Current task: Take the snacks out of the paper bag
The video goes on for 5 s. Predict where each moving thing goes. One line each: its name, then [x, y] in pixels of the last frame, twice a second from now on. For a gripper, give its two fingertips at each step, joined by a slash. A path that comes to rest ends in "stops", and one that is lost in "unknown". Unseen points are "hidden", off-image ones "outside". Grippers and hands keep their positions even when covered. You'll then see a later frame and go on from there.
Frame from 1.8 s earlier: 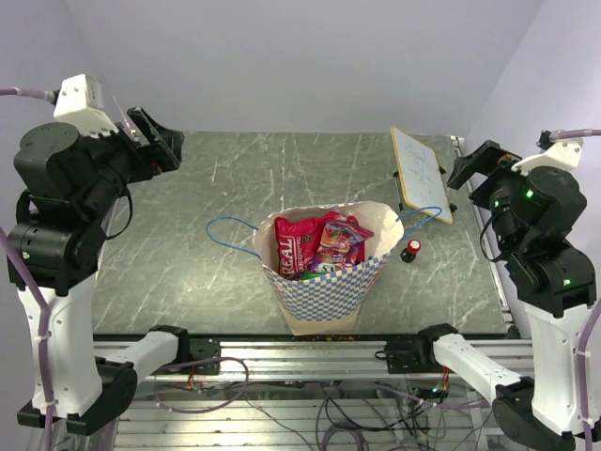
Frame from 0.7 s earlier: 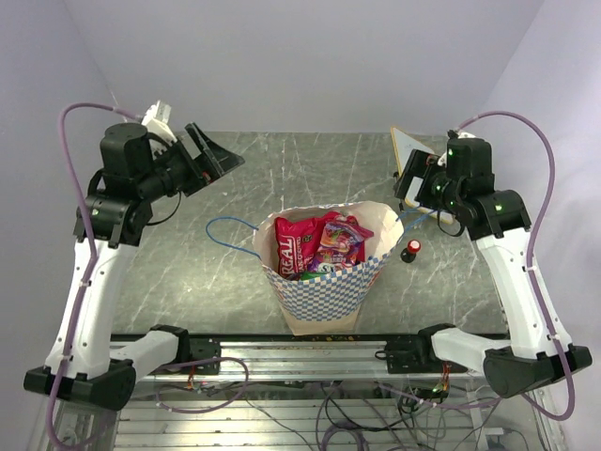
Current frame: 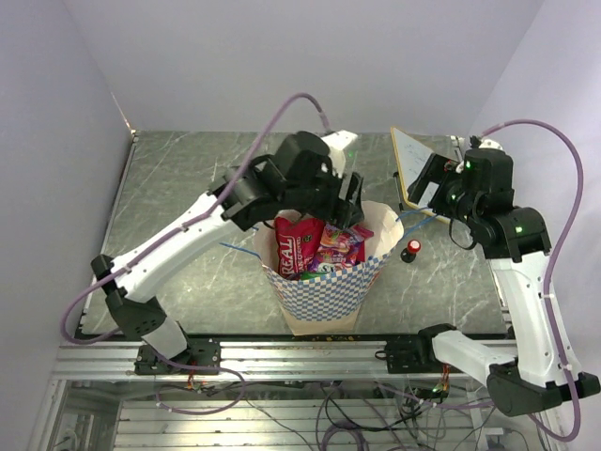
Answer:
red REAL chips packet: [308, 247] [308, 247] [308, 247] [308, 247] [308, 247] [309, 246] [316, 232] [327, 199] [273, 134] [219, 133] [208, 155]
robot's left gripper: [337, 204]/[363, 217] [325, 218]/[347, 236] [314, 220]/[334, 237] [301, 211]/[317, 227] [306, 218]/[319, 232] [314, 226]/[314, 226] [315, 217]/[315, 217] [313, 190]/[313, 190] [251, 121]/[251, 121] [195, 120]/[195, 120] [205, 147]/[205, 147]
robot's right gripper: [412, 188]/[446, 201] [414, 198]/[425, 202] [417, 200]/[418, 200] [417, 199]/[418, 199] [417, 199]/[417, 199] [415, 197]/[416, 198] [414, 197]/[414, 197] stops

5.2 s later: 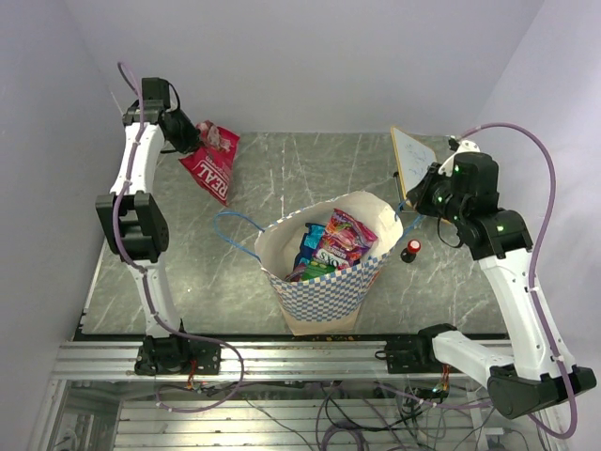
blue checkered paper bag: [327, 262] [327, 262] [327, 262] [326, 252] [325, 242] [319, 244] [315, 248] [315, 248] [316, 247] stops
purple Fox's candy packet: [343, 241] [343, 241] [342, 240] [331, 232] [321, 223] [312, 225] [308, 228] stops
robot's left gripper: [208, 147]/[208, 147] [200, 158]/[203, 155] [182, 156]/[199, 138] [230, 154]/[250, 139] [249, 161]/[271, 148] [287, 180]/[309, 179] [313, 223]/[327, 233] [308, 210]/[321, 225] [300, 194]/[317, 214] [307, 201]/[321, 219] [313, 213]/[313, 213]
robot's right gripper: [410, 193]/[410, 194] [401, 192]/[401, 192] [397, 188]/[397, 188] [391, 170]/[392, 170] [358, 140]/[359, 141] [335, 153]/[335, 153] [333, 156]/[333, 156] [333, 156]/[333, 156] [336, 155]/[336, 155] stops

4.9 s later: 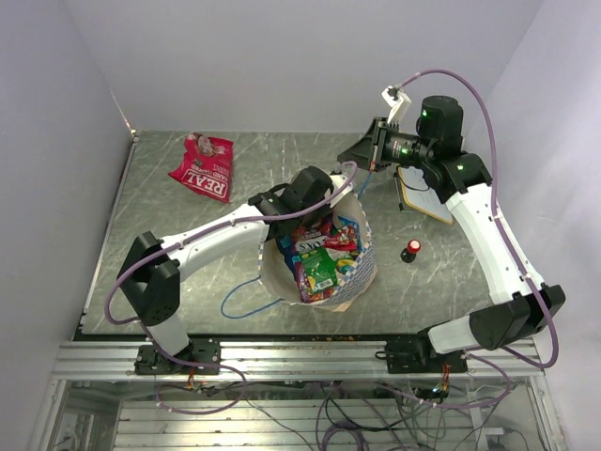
purple Fox's candy packet: [312, 227] [314, 248] [316, 268] [314, 277] [311, 278] [309, 278] [307, 260] [268, 209] [224, 155] [203, 148] [195, 160]
robot's left gripper: [313, 211]/[314, 212] [315, 226]/[315, 226] [316, 250]/[316, 250] [304, 250]/[316, 258] [297, 241]/[321, 259] [309, 256]/[322, 266] [308, 244]/[308, 244] [285, 193]/[285, 193] [208, 119]/[208, 119] [191, 145]/[191, 145] [184, 153]/[184, 153]
robot's right gripper: [338, 157]/[338, 157] [339, 160]/[339, 160] [338, 160]/[339, 160] [338, 160]/[338, 160] [338, 160]/[339, 160] [338, 160]/[339, 160] [345, 162]/[345, 162] [348, 166]/[348, 166] [351, 166]/[351, 166] [352, 163]/[353, 163] [349, 155]/[349, 155]

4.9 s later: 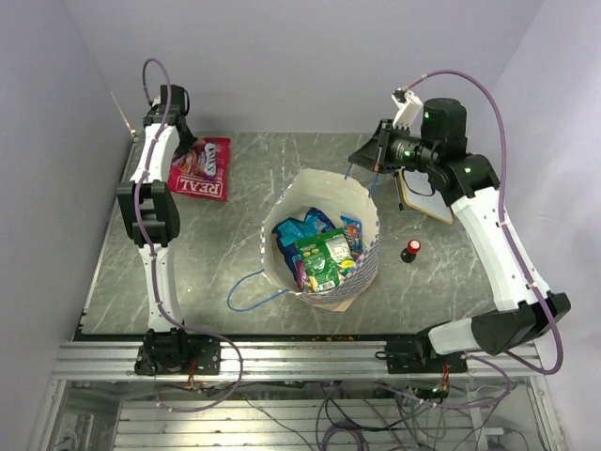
blue checkered paper bag: [322, 241] [325, 239] [324, 239] [323, 240] [323, 215] [317, 206] [315, 234] [322, 250] [334, 218] [343, 197] [344, 197]
green snack packet: [326, 260] [326, 258] [324, 256] [322, 254] [321, 226] [312, 207] [324, 249] [347, 277] [330, 232] hidden hidden
robot's left gripper: [186, 152]/[186, 152] [179, 157]/[190, 151] [176, 139]/[195, 127] [196, 168]/[218, 156] [207, 186]/[228, 175] [227, 193]/[251, 189] [241, 216]/[263, 217] [243, 218]/[264, 217] [252, 218]/[272, 214] [232, 231]/[252, 220] [236, 200]/[261, 196]
robot's right gripper: [350, 158]/[350, 158] [348, 156]/[348, 156] [347, 150]/[347, 150] [352, 133]/[352, 133] [346, 105]/[346, 105] [294, 140]/[294, 140] [319, 149]/[320, 149] [313, 154]/[313, 154] [365, 116]/[365, 115] [360, 112]/[360, 112] [357, 114]/[357, 114]

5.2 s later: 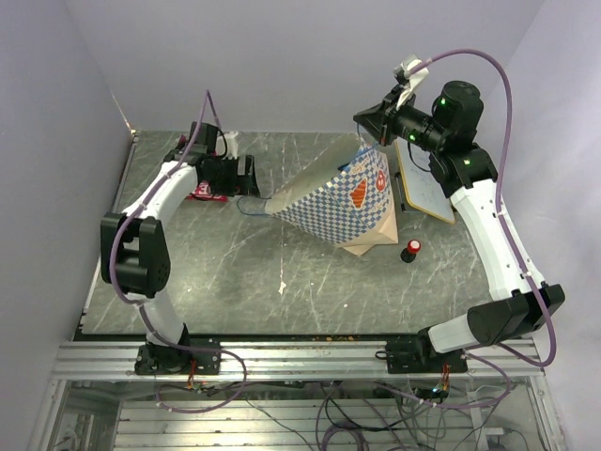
blue checkered paper bag: [343, 197] [340, 202] [337, 204] [343, 201] [349, 190] [336, 204] [327, 213] stops
green snack packet: hidden [320, 199] [312, 216] [319, 222] [329, 215] [322, 220] [316, 226] [317, 228] [318, 227] stops
robot's left gripper: [236, 195]/[260, 196] [256, 231]/[272, 231] [265, 240]/[265, 240] [275, 257]/[285, 258] [288, 260]/[288, 260] [307, 246]/[307, 246] [280, 262]/[290, 261] [308, 250]/[315, 255] [313, 247]/[324, 256] [311, 251]/[325, 264] [303, 249]/[317, 260]
robot's right gripper: [355, 115]/[355, 115] [351, 118]/[351, 118] [356, 112]/[356, 112] [361, 96]/[361, 96] [373, 82]/[373, 82] [317, 118]/[317, 117] [311, 139]/[311, 139] [317, 130]/[317, 129] stops

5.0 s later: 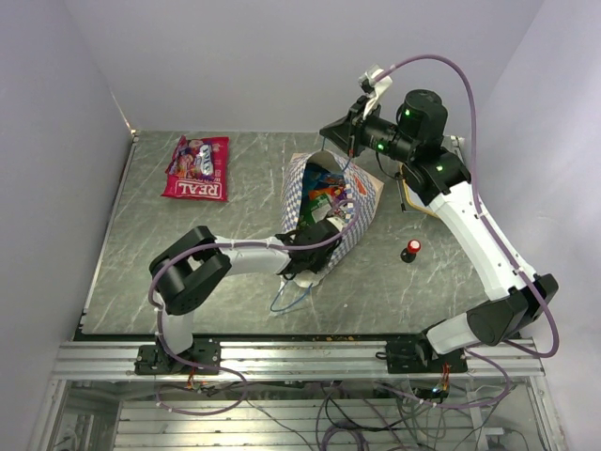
blue checkered paper bag: [330, 212] [329, 217] [329, 217] [329, 216] [329, 216] [329, 216] [330, 221] [330, 223] [329, 220] [329, 223] [330, 228]
green snack packet: [318, 222] [325, 229] [323, 221] [292, 178] hidden [179, 155] [188, 155] stops
robot's left gripper: [304, 249]/[316, 259] [309, 246]/[309, 246] [305, 240]/[305, 240] [287, 192]/[287, 192] [225, 161]/[225, 161] [193, 150]/[193, 150] [201, 156]/[201, 156] [210, 165]/[214, 165] [195, 155]/[220, 149] [258, 222]/[283, 222] [297, 253]/[322, 262]
robot's right gripper: [321, 129]/[322, 129] [327, 133]/[327, 133] [327, 135]/[327, 135] [327, 134]/[327, 134] [328, 133]/[328, 133] [328, 134]/[328, 133] [338, 137]/[338, 137] [338, 136]/[338, 136] [325, 132]/[325, 132] [318, 134]/[318, 134] [298, 164]/[298, 164]

